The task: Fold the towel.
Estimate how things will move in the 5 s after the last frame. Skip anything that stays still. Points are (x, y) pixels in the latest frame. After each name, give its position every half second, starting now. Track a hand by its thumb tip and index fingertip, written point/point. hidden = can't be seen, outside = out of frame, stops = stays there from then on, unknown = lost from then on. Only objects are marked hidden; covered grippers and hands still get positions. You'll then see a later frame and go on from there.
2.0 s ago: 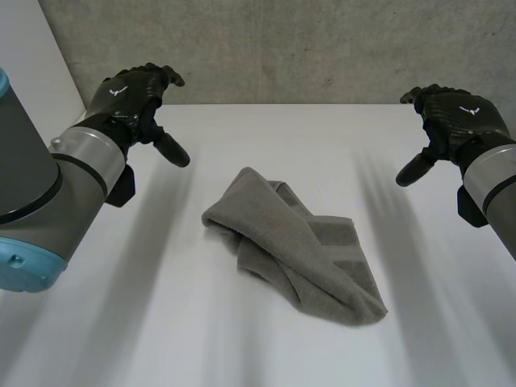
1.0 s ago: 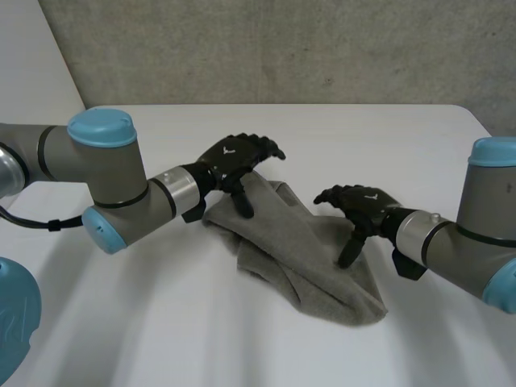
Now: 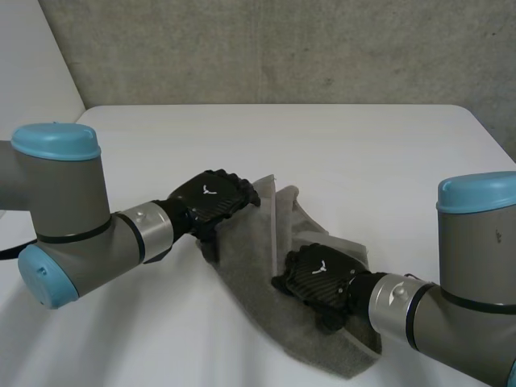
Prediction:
gray towel: (293, 277) (297, 279) (294, 279) (270, 270) (239, 270) (234, 246) (247, 254) (258, 260) (258, 260) (258, 260) (255, 256)
left robot hand: (211, 259)/(258, 203) (239, 271)/(292, 221) (223, 266)/(265, 227) (186, 263)/(216, 235) (164, 252)/(181, 231) (164, 210)/(179, 186) (165, 231)/(183, 194) (167, 247)/(188, 200) (168, 240)/(198, 195) (164, 243)/(199, 201) (143, 231)/(164, 209)
right robot hand: (321, 324)/(274, 282) (355, 331)/(300, 260) (367, 343)/(314, 277) (368, 342)/(314, 273) (344, 345)/(298, 291) (314, 258)/(289, 234) (330, 267)/(288, 232) (345, 279)/(289, 232) (356, 301)/(304, 238) (363, 315)/(314, 244) (374, 314)/(324, 244)

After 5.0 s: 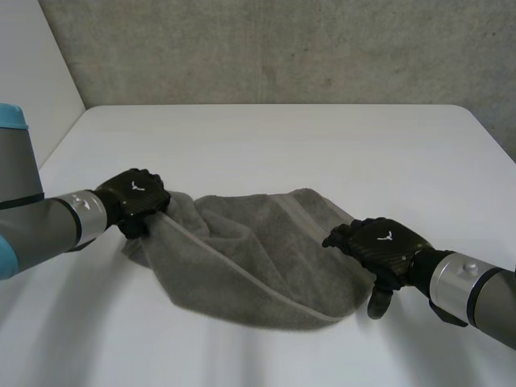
gray towel: (255, 256) (247, 247) (233, 234) (242, 223) (259, 205) (262, 200) (269, 186) (280, 204) (279, 218) (275, 216) (270, 212)
left robot hand: (143, 231)/(164, 209) (121, 203)/(130, 183) (90, 194)/(96, 176) (88, 185)/(95, 166) (98, 155)/(107, 136) (119, 150)/(127, 133) (129, 175)/(137, 157) (110, 197)/(118, 176) (129, 200)/(137, 178) (134, 199)/(143, 178) (134, 198)/(142, 177)
right robot hand: (374, 314)/(324, 244) (391, 300)/(347, 235) (383, 277)/(354, 236) (402, 220)/(387, 204) (422, 157)/(409, 144) (397, 158)/(384, 144) (405, 184)/(395, 170) (454, 180)/(443, 168) (424, 183)/(412, 169) (402, 181)/(391, 165) (389, 177)/(377, 159)

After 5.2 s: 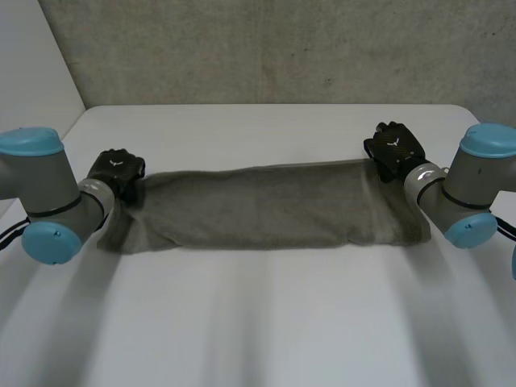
gray towel: (268, 210) (267, 211) (266, 212) (268, 213) (306, 219) (313, 223) (285, 223) (279, 223) (303, 230) (319, 237) (285, 238)
left robot hand: (134, 198)/(141, 177) (123, 208)/(131, 160) (125, 220)/(134, 157) (135, 227)/(144, 165) (134, 229)/(142, 165) (140, 219)/(147, 152) (152, 200)/(158, 132) (225, 219)/(235, 154) (237, 249)/(245, 185) (221, 256)/(223, 191) (177, 203)/(168, 136)
right robot hand: (383, 176)/(372, 157) (400, 189)/(378, 141) (412, 226)/(386, 171) (427, 237)/(410, 208) (470, 186)/(454, 162) (423, 178)/(397, 138) (306, 207)/(265, 148) (354, 258)/(324, 197) (396, 262)/(373, 223) (393, 247)/(376, 224) (266, 247)/(251, 219)

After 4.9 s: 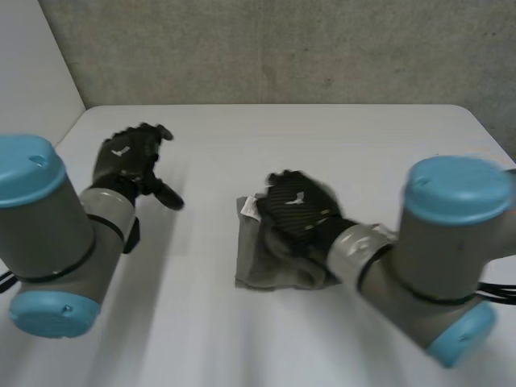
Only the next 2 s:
gray towel: (289, 238) (272, 241) (271, 242) stops
left robot hand: (179, 206)/(171, 138) (169, 195)/(157, 127) (196, 220)/(190, 156) (223, 245)/(223, 185) (239, 260)/(243, 202)
right robot hand: (272, 239)/(260, 214) (240, 277)/(212, 242) (266, 273)/(244, 228) (292, 270)/(275, 213) (308, 268)/(294, 205)

